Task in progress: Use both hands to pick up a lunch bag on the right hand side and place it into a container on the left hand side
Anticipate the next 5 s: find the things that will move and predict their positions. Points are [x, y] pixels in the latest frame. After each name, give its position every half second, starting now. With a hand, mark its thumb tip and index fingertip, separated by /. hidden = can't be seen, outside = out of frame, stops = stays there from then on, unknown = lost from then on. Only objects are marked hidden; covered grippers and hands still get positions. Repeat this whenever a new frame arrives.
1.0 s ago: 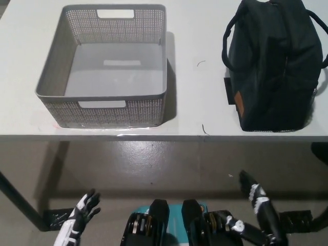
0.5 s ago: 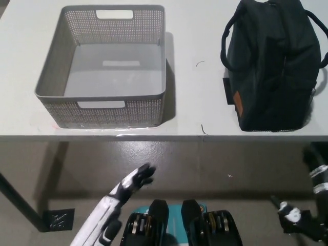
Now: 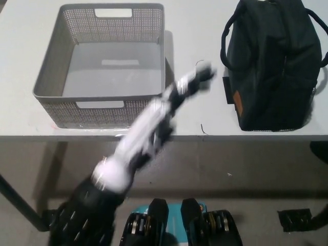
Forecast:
black lunch bag: [275, 64] [275, 64] [275, 64] [275, 64] [275, 64] [275, 64] [272, 63] [232, 56] [232, 51] [246, 35] [251, 12]
left hand: [170, 127]/[210, 67] [168, 0]/[197, 0] [196, 0]/[225, 1] [214, 1]/[231, 7] [230, 4]/[228, 18] [263, 28]/[255, 32] [245, 26]/[243, 32] [217, 23]/[216, 30] [218, 18]/[218, 25] [231, 5]/[231, 9] [239, 0]/[242, 0]
right hand: outside outside outside outside outside [323, 74]/[327, 51] [313, 79]/[322, 50] [263, 67]/[268, 49] [263, 63]/[269, 39] [278, 34]/[286, 12] [290, 11]/[299, 0]

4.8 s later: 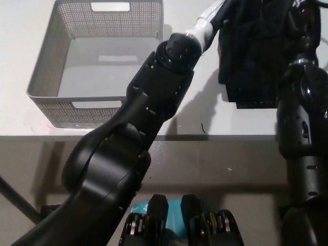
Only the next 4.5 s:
black lunch bag: [257, 20] [243, 0] [176, 0] [92, 8] [70, 13] [127, 44] [126, 49] stops
left hand: [239, 0]/[242, 0] outside outside outside outside [23, 0]/[39, 3] [12, 31]/[18, 36] [42, 79]/[64, 72] [50, 149]/[83, 126] [57, 199]/[85, 177]
right hand: [290, 11]/[299, 0] outside outside outside outside [152, 7]/[184, 0] [206, 36]/[238, 0] [236, 92]/[274, 30] [242, 165]/[277, 105] [231, 215]/[261, 172]

